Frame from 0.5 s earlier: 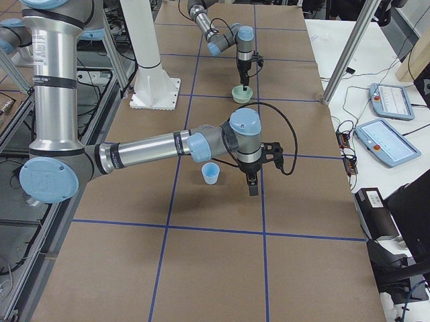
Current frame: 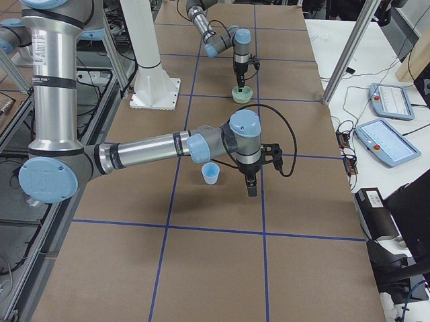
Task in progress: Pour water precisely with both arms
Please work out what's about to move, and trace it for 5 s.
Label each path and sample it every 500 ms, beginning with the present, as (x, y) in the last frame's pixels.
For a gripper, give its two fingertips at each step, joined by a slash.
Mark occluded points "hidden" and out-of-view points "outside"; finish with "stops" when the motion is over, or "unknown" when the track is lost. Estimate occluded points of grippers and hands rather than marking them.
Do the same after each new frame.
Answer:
pale green bowl: (242, 95) (244, 77) (246, 59) (246, 44) (242, 42) (238, 41) stops
robot's left gripper: (238, 90)/(239, 93) (243, 85)/(243, 85) (249, 61)/(249, 61) (243, 39)/(243, 40) (237, 34)/(237, 34) (235, 37)/(235, 37) (234, 36)/(234, 37) (238, 28)/(238, 33) (250, 16)/(248, 23) outside/(254, 4) outside
robot's right gripper: (250, 174)/(253, 195) (249, 174)/(252, 195) (246, 176)/(248, 197) (244, 179)/(246, 200) (244, 181)/(246, 202) (245, 181)/(246, 202) (246, 179)/(247, 200) (245, 181)/(247, 202) (245, 186)/(246, 207) (244, 186)/(244, 208) (238, 185)/(237, 207)

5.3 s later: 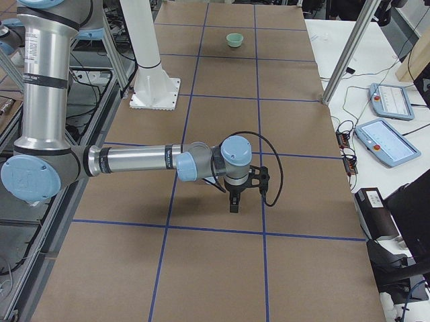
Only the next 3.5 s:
robot's right gripper: (236, 186)/(234, 208) (230, 182)/(228, 205) (227, 186)/(224, 208) (223, 191)/(220, 212) (223, 193)/(218, 215) (223, 196)/(220, 219) stops

